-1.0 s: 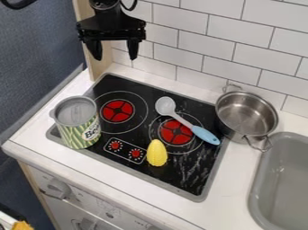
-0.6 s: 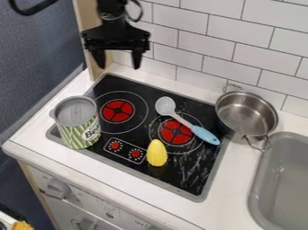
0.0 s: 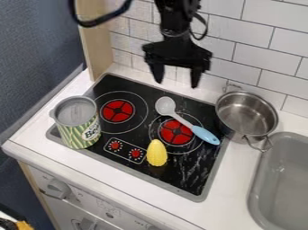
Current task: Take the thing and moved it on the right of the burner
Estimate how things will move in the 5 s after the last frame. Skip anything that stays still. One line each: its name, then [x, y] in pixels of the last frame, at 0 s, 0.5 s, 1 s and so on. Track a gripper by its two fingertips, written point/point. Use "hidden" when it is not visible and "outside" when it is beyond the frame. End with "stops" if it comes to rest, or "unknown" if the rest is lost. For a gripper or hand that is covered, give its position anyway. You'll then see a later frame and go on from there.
steel pot with two handles: [246, 117] [247, 117] [247, 117] [247, 118] [240, 101] [202, 76] [149, 64] [118, 70] [118, 84] [122, 88] [118, 90]
black robot gripper: [159, 83]/[194, 87] [197, 102]/[230, 108] [207, 113]/[229, 118] [213, 119]/[223, 121] [205, 102]/[212, 104] [169, 79]/[176, 80] [118, 72]/[126, 71] [88, 79]/[96, 77] [89, 93]/[97, 91] [93, 98]/[103, 96] [84, 98]/[108, 97]

